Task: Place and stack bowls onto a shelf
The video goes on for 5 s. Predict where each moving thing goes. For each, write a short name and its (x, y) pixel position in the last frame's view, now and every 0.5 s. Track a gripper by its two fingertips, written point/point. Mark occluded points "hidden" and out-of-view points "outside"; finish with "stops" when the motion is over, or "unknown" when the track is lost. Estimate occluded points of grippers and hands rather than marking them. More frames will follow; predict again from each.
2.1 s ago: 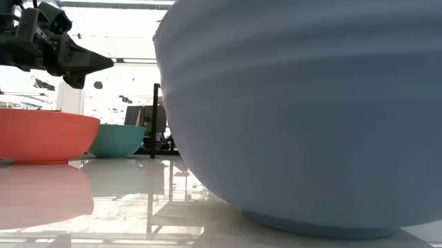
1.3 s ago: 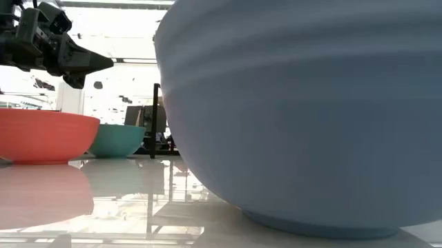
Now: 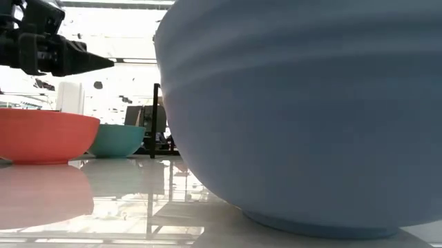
left gripper: (114, 65)/(113, 63) (115, 57)/(114, 55) (119, 54)/(119, 51) (118, 72)/(124, 69) (117, 91)/(128, 87) (120, 93)/(132, 88) (127, 84)/(137, 79) (133, 72)/(143, 66) (135, 62)/(143, 58) (139, 57)/(146, 53) (143, 53)/(150, 48)

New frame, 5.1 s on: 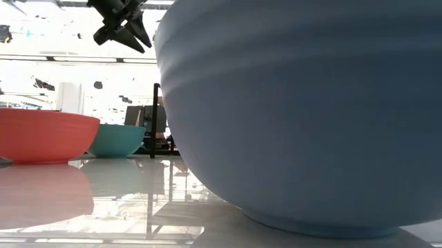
left gripper: (144, 52)/(151, 47) (146, 51)/(153, 45) (146, 50)/(153, 45) (161, 41)/(168, 36) (177, 37)/(184, 31) (192, 48)/(200, 40) (192, 42)/(201, 32) (197, 37)/(207, 26) outside outside outside

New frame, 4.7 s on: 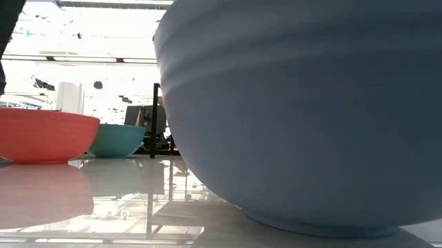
left gripper: outside outside outside (231, 93)/(256, 86) (231, 106)/(254, 100) (232, 125)/(250, 120) (236, 122)/(243, 119) (235, 103)/(241, 101) (233, 83)/(239, 80) (231, 65)/(236, 63) (228, 48)/(233, 46)

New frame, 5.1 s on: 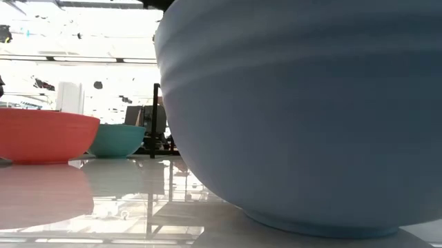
left gripper: (228, 45)/(232, 42) (225, 45)/(229, 42) (224, 48)/(229, 45) (223, 53)/(227, 51) (220, 61)/(224, 59) (215, 70)/(219, 68) (215, 70)/(219, 68) (214, 71)/(219, 67) (213, 72)/(220, 66) (207, 72)/(220, 62) (207, 66)/(220, 55)

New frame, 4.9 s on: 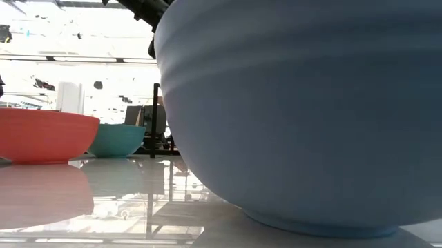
left gripper: (207, 68)/(220, 58) (211, 55)/(223, 45) (211, 35)/(222, 25) (213, 25)/(226, 14) outside (224, 59)/(245, 48) (224, 70)/(248, 59) (222, 53)/(246, 43) outside outside (165, 12)/(175, 0)

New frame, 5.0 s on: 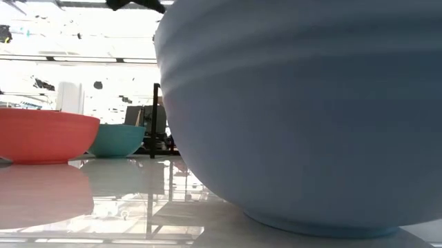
light blue bowl: (319, 105) (319, 105) (319, 105) (300, 89) (234, 33) (205, 22) (202, 42) (198, 66) (200, 78) (205, 82) (209, 85)
left gripper: (165, 12)/(175, 0) (158, 12)/(170, 0) (164, 19)/(174, 0) (168, 23)/(172, 16) (168, 30)/(173, 23) (164, 28)/(169, 21) (173, 37)/(178, 32) (174, 62)/(178, 58) (173, 72)/(177, 70) (169, 73)/(175, 71) (160, 74)/(167, 72)
right gripper: outside outside outside outside (287, 29)/(294, 34) outside outside outside outside outside (317, 55)/(326, 60)

